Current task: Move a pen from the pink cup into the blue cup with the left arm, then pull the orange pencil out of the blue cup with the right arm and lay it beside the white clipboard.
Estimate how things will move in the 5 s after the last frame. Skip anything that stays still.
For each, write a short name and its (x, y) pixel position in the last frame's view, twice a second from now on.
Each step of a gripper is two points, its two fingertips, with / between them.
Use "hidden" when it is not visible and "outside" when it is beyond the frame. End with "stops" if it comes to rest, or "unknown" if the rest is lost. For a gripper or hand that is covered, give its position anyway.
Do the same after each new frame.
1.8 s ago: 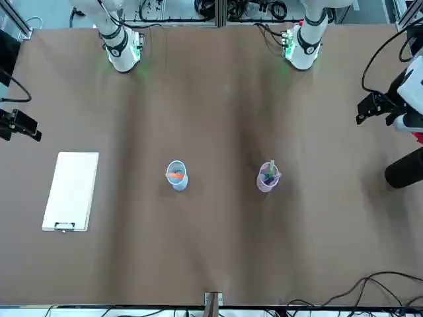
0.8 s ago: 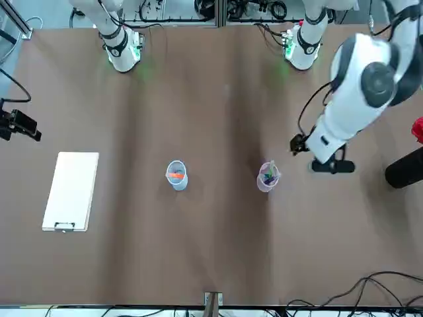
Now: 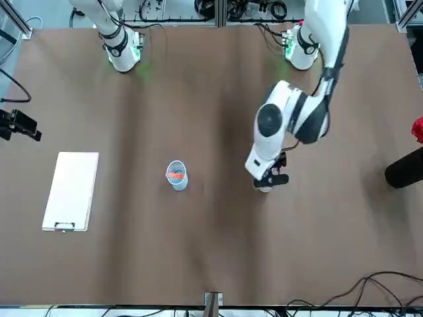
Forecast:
blue pen: hidden hidden hidden hidden hidden hidden hidden hidden hidden (237, 130) (205, 140)
right gripper: (256, 180)/(260, 186) (258, 177)/(261, 183) (259, 175)/(262, 180) (260, 175)/(262, 179) (260, 174)/(262, 178) (260, 174)/(262, 177) (260, 174)/(262, 176) (264, 166)/(267, 169) (254, 149)/(257, 151) (235, 125)/(239, 127) (205, 136)/(208, 138)

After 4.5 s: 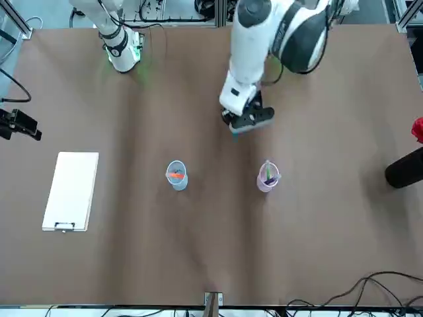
blue pen: (237, 130) (205, 140) (185, 152) (180, 163) (179, 167) (177, 173) (175, 176) stops
left gripper: (40, 141)/(42, 133) (40, 141)/(42, 133) (40, 141)/(42, 133) (40, 140)/(42, 133) (40, 140)/(42, 133) (40, 140)/(42, 133) (40, 139)/(42, 132) (45, 139)/(47, 132) (76, 145)/(78, 138) (151, 166)/(151, 161) (158, 170)/(158, 165)
right gripper: (235, 125)/(239, 127) (205, 136)/(208, 138) (185, 149)/(188, 151) (180, 160)/(183, 162) (179, 164)/(182, 165) (175, 164)/(184, 164) (186, 152)/(198, 151) (216, 138)/(227, 139) (277, 147)/(286, 147) (329, 135)/(330, 143) (341, 130)/(342, 137)

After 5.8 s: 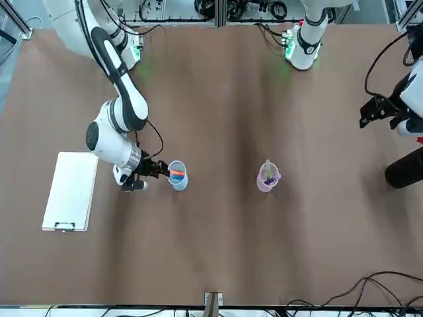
orange pencil: (174, 172) (174, 172) (174, 172) (174, 172) (174, 172) (174, 172) (174, 172) (176, 170) (177, 165) (161, 158) (127, 149)
left gripper: (169, 176)/(169, 170) (170, 174)/(170, 169) (171, 173)/(171, 167) (171, 173)/(171, 168) (171, 174)/(171, 170) (170, 174)/(170, 170) (170, 174)/(170, 170) (171, 172)/(171, 168) (171, 167)/(171, 163) (154, 160)/(154, 157) (122, 152)/(121, 149)
right gripper: (360, 121)/(362, 128) (357, 122)/(359, 129) (354, 123)/(356, 130) (354, 123)/(356, 130) stops

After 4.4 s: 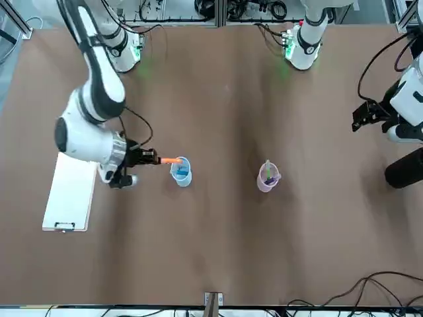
orange pencil: (169, 160) (131, 150) (114, 146) (116, 165) (112, 181) (109, 190) (110, 191) stops
left gripper: (161, 162)/(161, 158) (126, 153)/(125, 149) (110, 152)/(107, 149) (112, 171)/(110, 168) (112, 190)/(108, 188) (109, 201)/(105, 199) (111, 203)/(107, 202) (112, 205)/(107, 204) (103, 202)/(98, 199) (78, 189)/(76, 184) (53, 176)/(54, 169)

